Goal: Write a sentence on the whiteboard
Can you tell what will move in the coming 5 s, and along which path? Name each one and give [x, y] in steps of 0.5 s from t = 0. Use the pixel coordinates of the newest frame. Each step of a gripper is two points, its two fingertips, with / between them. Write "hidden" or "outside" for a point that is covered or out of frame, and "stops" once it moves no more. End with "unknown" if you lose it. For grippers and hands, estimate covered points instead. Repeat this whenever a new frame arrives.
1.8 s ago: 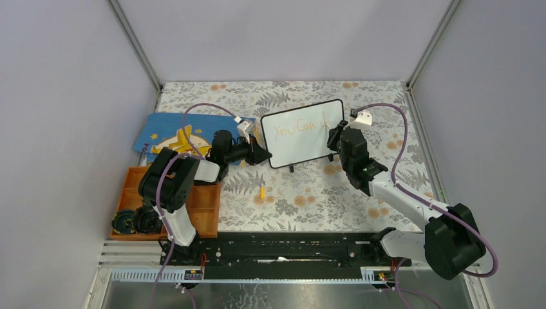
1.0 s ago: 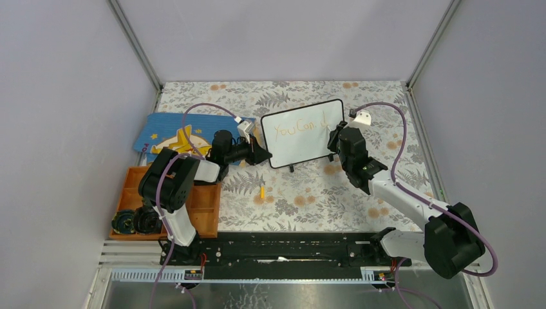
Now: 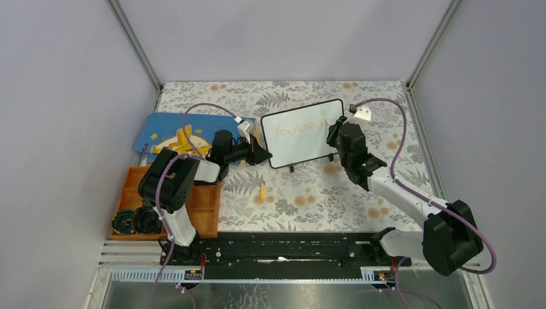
white marker pen: [331, 129] [330, 130] [334, 131] [313, 138] [298, 156] [292, 159] [292, 157] [292, 158] [293, 161] stops
robot's right gripper: [332, 127]/[334, 127] [331, 128]/[333, 129] [335, 128]/[337, 129] [309, 139]/[312, 138] [294, 158]/[297, 157] [291, 158]/[293, 157] [290, 155]/[293, 155] [291, 156]/[293, 156] stops

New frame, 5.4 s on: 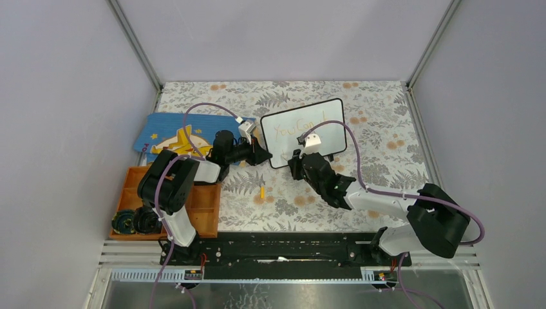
robot's right gripper: [290, 161]/[292, 160] [289, 160]/[292, 159] [292, 159]/[294, 158] [296, 157]/[298, 157] [295, 151]/[298, 150] [295, 152]/[297, 152] [296, 156]/[298, 155] [296, 161]/[299, 161] [296, 161]/[299, 161] [295, 157]/[297, 157] [296, 155]/[298, 154]

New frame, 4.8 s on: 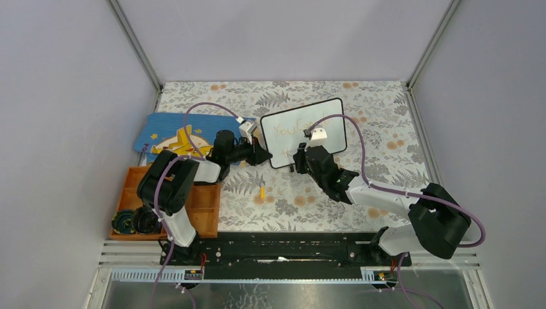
robot's right gripper: [296, 155]/[298, 155] [298, 154]/[300, 154] [300, 157]/[303, 156] [302, 158]/[304, 158] [304, 154]/[307, 154] [304, 149]/[306, 149] [303, 148]/[305, 148] [303, 147]/[305, 147] [305, 148]/[307, 148] [306, 152]/[308, 152] [305, 153]/[308, 152]

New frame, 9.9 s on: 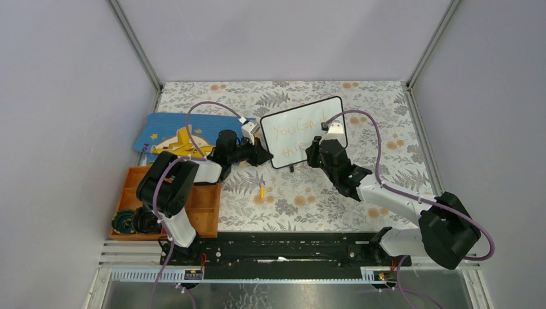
white marker pen: [309, 151] [310, 152] [311, 153] [312, 154] [312, 154] [313, 153] [314, 153] [319, 156] [323, 159] stops
robot's right gripper: [308, 150]/[310, 150] [311, 152]/[314, 152] [313, 153]/[315, 153] [312, 153]/[314, 153] [310, 155]/[312, 155] [306, 157]/[309, 157] [318, 147]/[321, 147] [330, 155]/[333, 155] [324, 157]/[326, 157] [321, 156]/[323, 156] [319, 157]/[321, 157]

